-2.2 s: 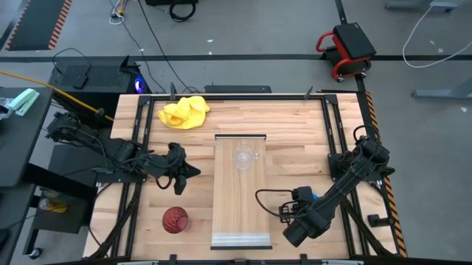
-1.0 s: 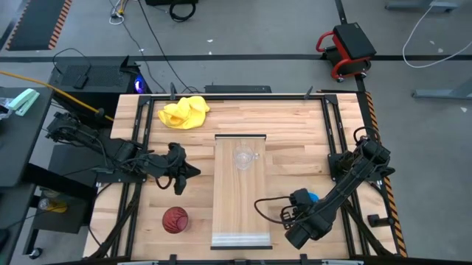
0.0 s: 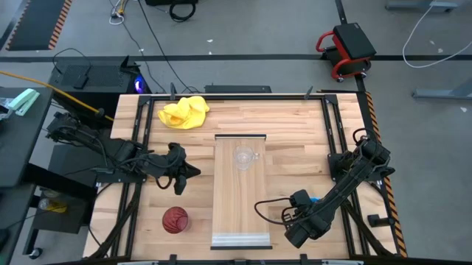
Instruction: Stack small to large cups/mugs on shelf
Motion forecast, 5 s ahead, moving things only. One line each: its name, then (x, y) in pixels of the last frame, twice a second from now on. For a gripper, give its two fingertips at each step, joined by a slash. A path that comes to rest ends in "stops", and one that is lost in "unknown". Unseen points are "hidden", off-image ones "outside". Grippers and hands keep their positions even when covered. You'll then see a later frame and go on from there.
blue mug: (310, 211) (314, 219) (312, 206) (284, 187) (261, 183) (255, 184) (250, 187) (246, 181) (246, 183) (246, 188) (244, 189)
robot's left gripper: (200, 172)/(201, 173) (200, 172)/(201, 173) (201, 171)/(201, 172) (203, 165)/(203, 166) (204, 159)/(204, 159) (204, 158)/(204, 158) stops
robot's right gripper: (305, 214)/(306, 214) (308, 221)/(308, 221) (310, 210)/(311, 210) (287, 184)/(287, 183) (268, 187)/(268, 186) (260, 193)/(260, 193) (253, 197)/(253, 197) (249, 190)/(249, 190) (250, 194)/(250, 194) (249, 199)/(249, 199) (248, 203)/(247, 198)

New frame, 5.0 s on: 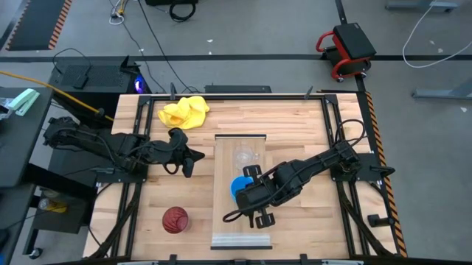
robot's left gripper: (205, 155)/(205, 155) (204, 155)/(205, 155) (204, 155)/(205, 156) (207, 174)/(208, 174) (221, 187)/(222, 187) (222, 188)/(223, 189) (223, 182)/(223, 182) (205, 169)/(205, 169) (187, 184)/(187, 184) (162, 205)/(162, 205) (151, 215)/(153, 215)
robot's right gripper: (248, 203)/(247, 198) (249, 201)/(248, 195) (266, 166)/(267, 163) (273, 176)/(273, 176) (267, 181)/(267, 181) (264, 184)/(264, 184) (265, 182)/(265, 182) (285, 170)/(285, 170) (304, 180)/(304, 180) (313, 190)/(313, 190) (325, 196)/(325, 195)

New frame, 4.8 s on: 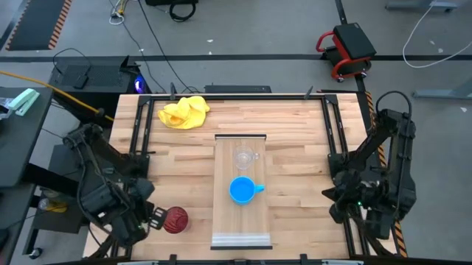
red plastic tumbler: (176, 220) (176, 220) (176, 220) (178, 221) (181, 222) (183, 222) (189, 217) (201, 216) (215, 219) (229, 222) (233, 221)
robot's left gripper: (152, 213)/(152, 213) (157, 217)/(161, 218) (158, 216)/(163, 217) (163, 220)/(168, 221) (169, 221)/(171, 221) (176, 222)/(176, 222) (171, 212)/(171, 212) (190, 211)/(190, 211) (206, 210)/(206, 210) (214, 212)/(215, 213) (218, 209)/(219, 210)
robot's right gripper: (322, 193)/(322, 192) (323, 204)/(324, 202) (322, 205)/(323, 204) (322, 205)/(323, 204) (321, 205)/(322, 204) (321, 205)/(322, 203) (311, 207)/(311, 206) (285, 212)/(285, 212) (267, 224)/(267, 224) (259, 230)/(259, 230) (256, 230)/(256, 230)

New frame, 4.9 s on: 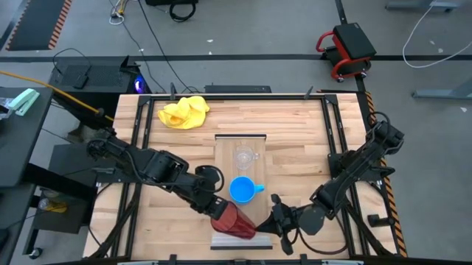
red plastic tumbler: (232, 222) (234, 221) (235, 220) (237, 222) (239, 225) (240, 225) stops
robot's left gripper: (218, 210)/(219, 210) (220, 210)/(221, 210) (223, 209)/(223, 209) (228, 212)/(231, 214) (228, 215)/(231, 216) (231, 212)/(234, 214) (231, 210)/(233, 213) (215, 201)/(218, 203) (197, 212)/(199, 214) (217, 219)/(217, 220) (226, 220)/(226, 220)

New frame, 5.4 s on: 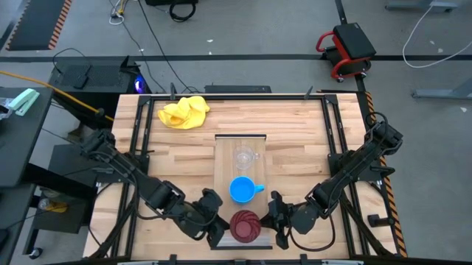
robot's left gripper: (230, 226)/(231, 227) (228, 226)/(228, 226) (214, 221)/(214, 222) (193, 204)/(193, 205) (177, 183)/(177, 183) (174, 168)/(175, 169) (164, 177)/(164, 178) (147, 194)/(146, 196) (127, 149)/(126, 151) (112, 130)/(110, 132) (102, 118)/(100, 119)
robot's right gripper: (256, 224)/(256, 224) (258, 222)/(258, 222) (278, 205)/(278, 205) (292, 192)/(291, 191) (295, 197)/(295, 197) (319, 192)/(319, 192) (350, 195)/(349, 194) (342, 188)/(341, 188) (355, 150)/(354, 149) (384, 141)/(383, 140) (417, 152)/(416, 151)

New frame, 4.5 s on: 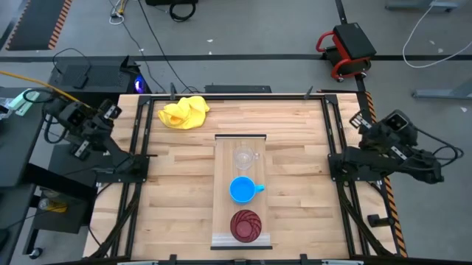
robot's left gripper: (112, 130)/(110, 132) (102, 118)/(100, 119) (98, 123)/(97, 124) (133, 141)/(132, 142) (150, 155)/(149, 157) (153, 172)/(152, 173) (152, 181)/(151, 182) (162, 189)/(160, 190) (171, 182)/(171, 183) stops
robot's right gripper: (384, 141)/(383, 140) (417, 152)/(416, 151) (433, 160)/(433, 160) (375, 145)/(375, 144) (366, 145)/(365, 144) (352, 144)/(351, 143) (330, 144)/(329, 143) (305, 152)/(305, 151) (294, 143)/(294, 143) stops

